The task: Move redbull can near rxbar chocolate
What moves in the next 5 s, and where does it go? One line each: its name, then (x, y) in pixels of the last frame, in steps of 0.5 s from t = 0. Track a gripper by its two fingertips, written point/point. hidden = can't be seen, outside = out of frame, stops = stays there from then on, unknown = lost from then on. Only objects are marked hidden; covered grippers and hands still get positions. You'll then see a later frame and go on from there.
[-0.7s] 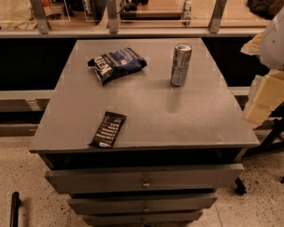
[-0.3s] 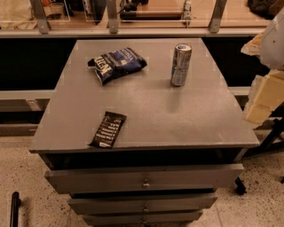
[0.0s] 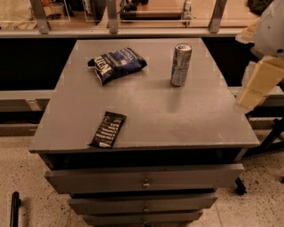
robot gripper: (239, 110)/(237, 39) (218, 84)/(222, 21) (201, 73)/(210, 17) (190, 70)/(202, 21) (186, 70)/(199, 29) (182, 71)/(195, 37) (181, 73)/(196, 37) (179, 75)/(194, 34) (170, 72)/(184, 35) (168, 69)/(178, 41) (168, 64)/(173, 47)

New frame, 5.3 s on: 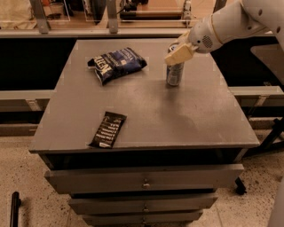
silver and blue Red Bull can: (176, 64) (169, 61) (164, 59) (152, 68) (144, 75) (140, 81) (135, 86) (136, 92) (138, 95) (141, 99) (142, 101)
robot gripper: (166, 62)/(171, 46) (161, 58)/(165, 42) (155, 55)/(158, 39) (142, 63)/(144, 48) (134, 69)/(135, 55) (129, 75)/(129, 60) (123, 80)/(122, 65) (125, 87)/(123, 72) (128, 91)/(126, 76) (132, 100)/(127, 73) (143, 109)/(133, 61)

